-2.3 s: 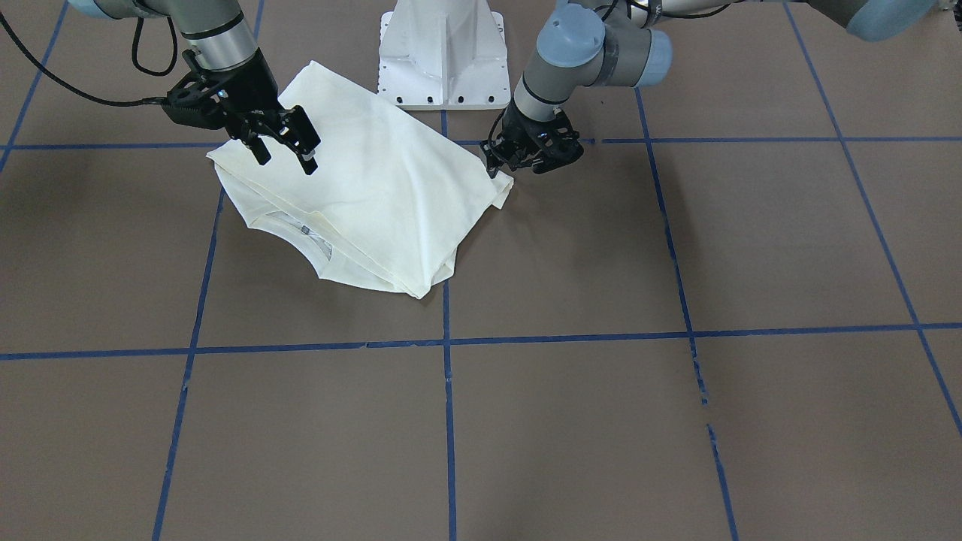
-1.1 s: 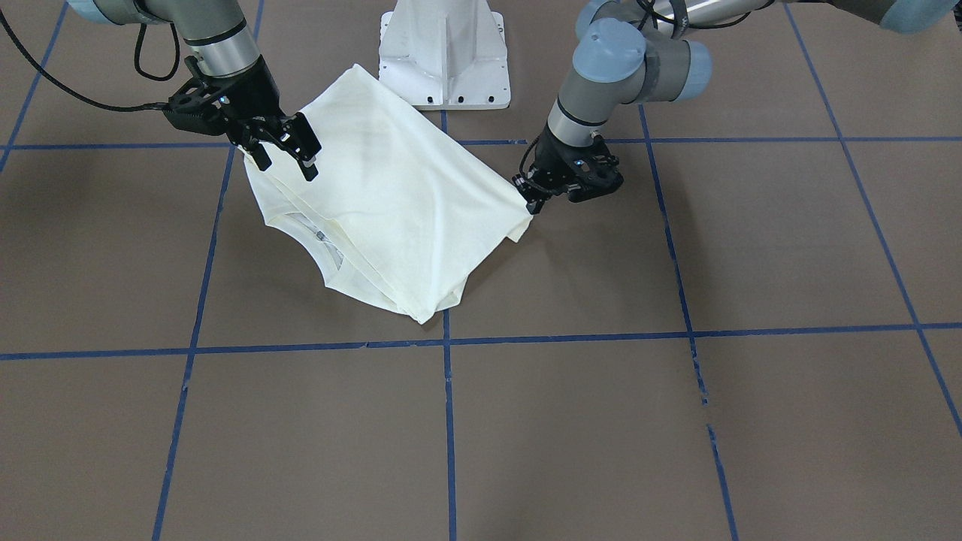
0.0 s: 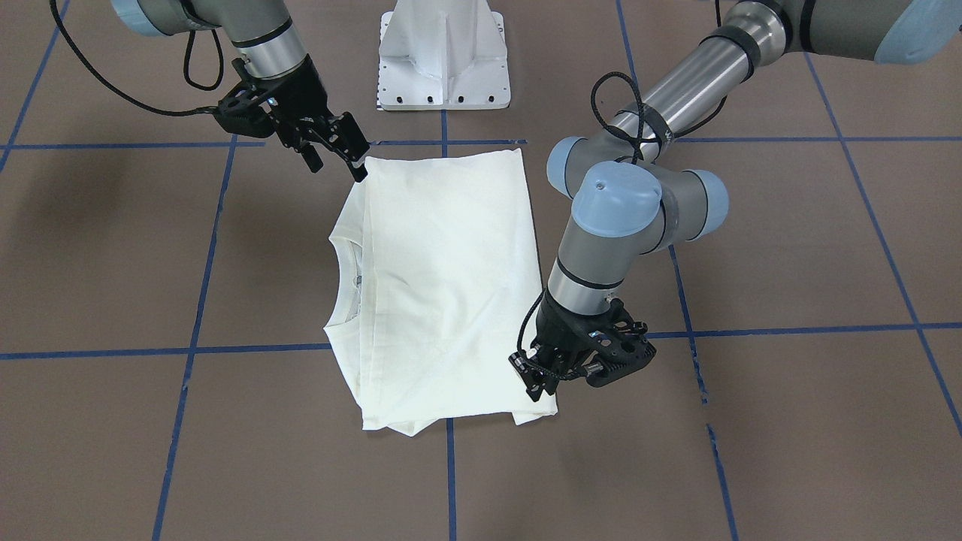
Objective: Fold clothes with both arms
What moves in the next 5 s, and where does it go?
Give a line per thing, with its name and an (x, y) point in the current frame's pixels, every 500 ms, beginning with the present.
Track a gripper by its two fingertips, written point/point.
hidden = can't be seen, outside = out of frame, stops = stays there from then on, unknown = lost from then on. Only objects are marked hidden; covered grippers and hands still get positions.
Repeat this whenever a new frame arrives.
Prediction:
robot's left gripper: (544, 391)/(538, 394) (602, 341)/(579, 347) (610, 335)/(587, 341) (611, 334)/(588, 341) (610, 334)/(587, 340) (583, 292)/(560, 297) (550, 189)/(529, 193) (526, 152)/(506, 157) stops
robot's right gripper: (363, 181)/(322, 172) (392, 190)/(353, 178) (389, 192)/(356, 179) (385, 191)/(356, 179) (376, 186)/(370, 184) (374, 170)/(372, 170) stops

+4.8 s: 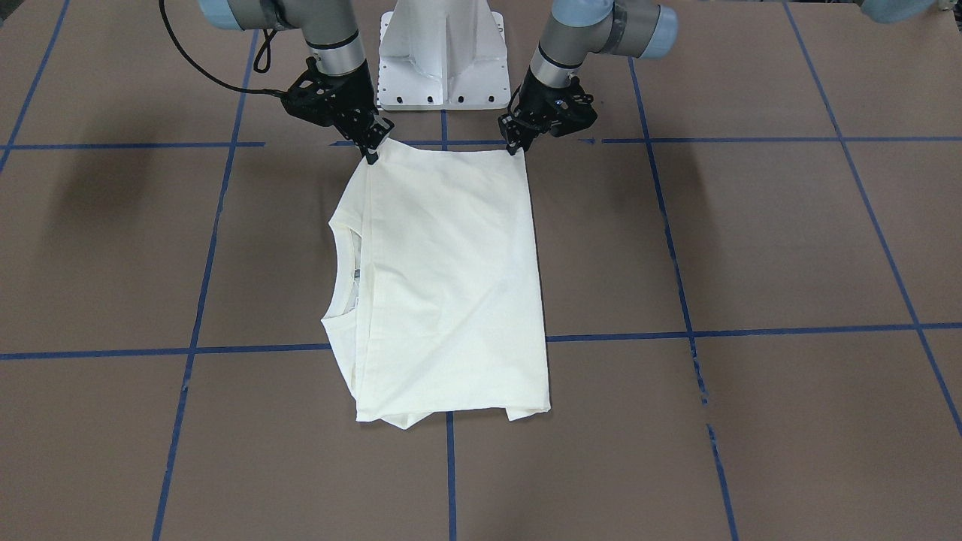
white T-shirt: (440, 284) (439, 283) (434, 237) (426, 205) (425, 222) (433, 248) (436, 256) stops
robot's left gripper: (524, 149)/(508, 154) (514, 151)/(513, 151) (504, 105)/(503, 105) (500, 62)/(499, 62) (500, 150)/(499, 151) (514, 230)/(513, 231) (524, 278)/(523, 279) (535, 288)/(525, 290) (570, 255)/(558, 256) (547, 249)/(546, 249) (524, 237)/(524, 237)
robot's right gripper: (373, 164)/(371, 163) (372, 164)/(371, 163) (371, 133)/(370, 132) (348, 91)/(347, 91) (340, 176)/(339, 175) (353, 256)/(351, 255) (370, 297)/(369, 296) stops

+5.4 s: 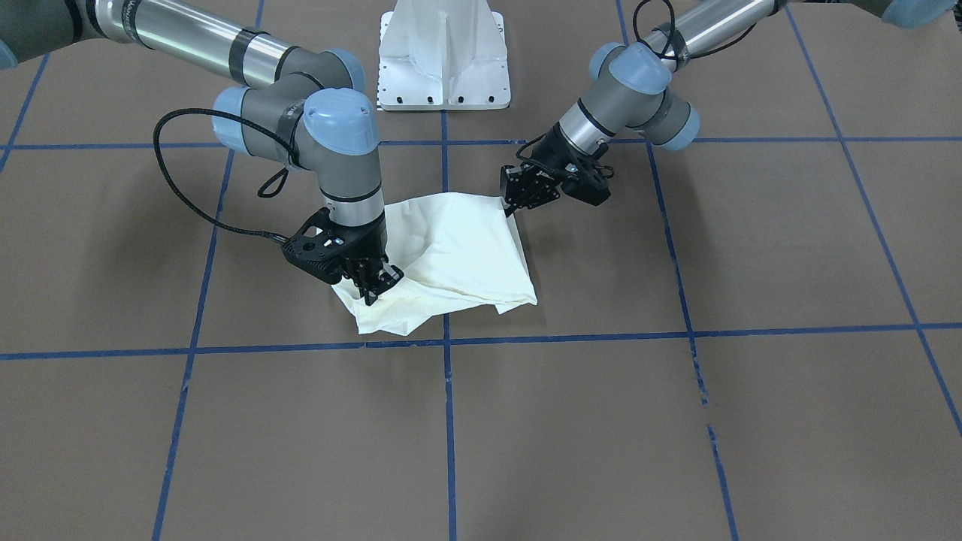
white T-shirt: (436, 260) (433, 258) (431, 255) (428, 253) (422, 252) (420, 253) (420, 254) (419, 255) (416, 263) (413, 272) (411, 277)
robot's left gripper: (497, 218)/(497, 218) (482, 206)/(482, 206) (474, 183)/(474, 182) (482, 167)/(482, 167) (505, 154)/(504, 154) (479, 182)/(479, 182) (469, 204)/(469, 204) (475, 214)/(475, 214) (479, 218)/(479, 218) (497, 237)/(497, 237) (582, 270)/(582, 270)
robot's right gripper: (370, 303)/(368, 302) (371, 303)/(369, 302) (371, 302)/(369, 301) (370, 303)/(369, 302) (359, 323)/(343, 315) (367, 320)/(319, 301) (402, 285)/(354, 271) (403, 279)/(364, 269) (389, 290)/(387, 290) (389, 373)/(389, 373) (290, 401)/(290, 401)

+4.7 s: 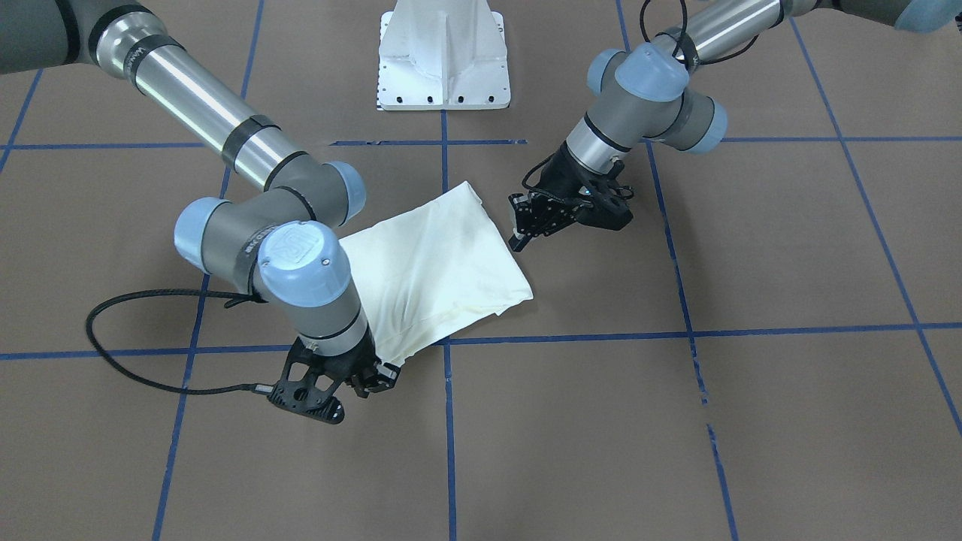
robot's left gripper: (513, 249)/(513, 249) (636, 280)/(635, 280) (851, 287)/(851, 287) outside outside outside outside/(960, 184) outside outside outside outside
robot's right gripper: (365, 392)/(365, 392) (231, 394)/(231, 394) (10, 356)/(10, 356) outside outside outside outside outside outside stops

